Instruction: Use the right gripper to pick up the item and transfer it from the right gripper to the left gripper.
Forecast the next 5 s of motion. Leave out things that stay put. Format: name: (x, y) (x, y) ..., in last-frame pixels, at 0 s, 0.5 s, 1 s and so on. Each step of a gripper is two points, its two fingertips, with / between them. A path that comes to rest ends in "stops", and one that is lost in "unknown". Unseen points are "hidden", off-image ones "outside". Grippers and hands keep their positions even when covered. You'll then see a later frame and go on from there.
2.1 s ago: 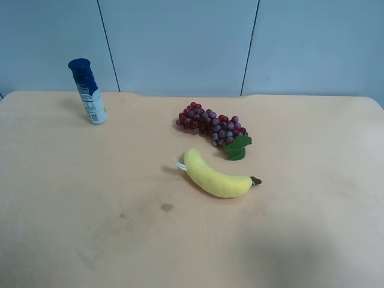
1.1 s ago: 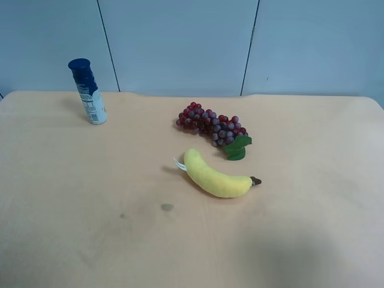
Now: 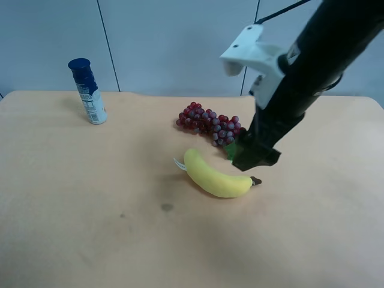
yellow plush banana: (216, 178) (216, 178) (216, 178) (217, 177) (219, 176) (194, 146) (154, 164) (114, 187) (103, 177) (82, 169) (53, 162)
left gripper: outside outside outside outside outside outside outside outside (7, 150)/(0, 216) (20, 115)/(0, 196) (21, 112)/(0, 192)
right gripper: (236, 165)/(241, 136) (232, 192)/(236, 166) (235, 199)/(239, 173) (235, 194)/(238, 176) (235, 190)/(237, 178) (213, 161)/(215, 149) (182, 180)/(185, 167) (151, 203)/(154, 189) (141, 196)/(144, 181) (124, 194)/(127, 177) (93, 193)/(97, 174)

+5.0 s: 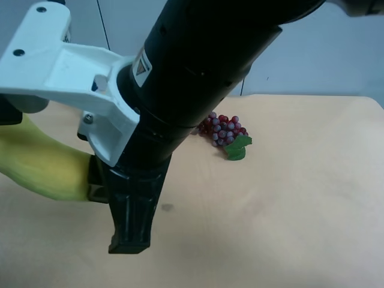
yellow plush banana: (51, 161) (29, 155) (34, 156) (39, 157) stops
left gripper: (21, 112)/(0, 192) (19, 105)/(0, 182) (17, 111)/(0, 167) (14, 118)/(0, 151) (13, 122)/(0, 143) stops
right gripper: (91, 193)/(94, 173) (65, 189)/(69, 168) (64, 204)/(72, 156) (64, 220)/(75, 145) (120, 242)/(130, 146) (238, 271)/(241, 162) (360, 287)/(358, 206) outside outside outside outside

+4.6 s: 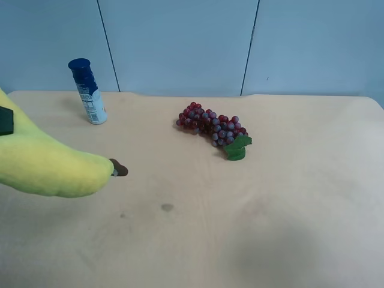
yellow plush banana: (42, 158) (42, 158) (42, 158) (42, 158) (42, 158) (40, 160) (39, 161) (64, 169) (93, 177) (122, 186) (125, 181)
left gripper: (13, 122)/(0, 143) (13, 122)/(0, 143) (13, 122)/(0, 143) (13, 122)/(0, 143) (13, 122)/(0, 143) (13, 125)/(0, 145) (23, 132)/(9, 149) (54, 144)/(39, 157) (88, 156)/(73, 165) (123, 169)/(107, 174) (127, 167)/(113, 172)

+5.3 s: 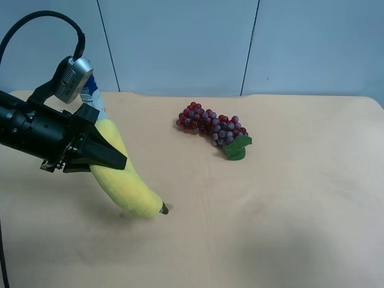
yellow plush banana: (124, 176) (123, 167) (122, 158) (110, 156) (101, 163) (103, 163) (108, 168) stops
left gripper: (125, 164)/(112, 169) (124, 155)/(111, 160) (122, 146)/(110, 151) (108, 143)/(99, 150) (118, 134)/(91, 164) outside outside outside outside outside outside

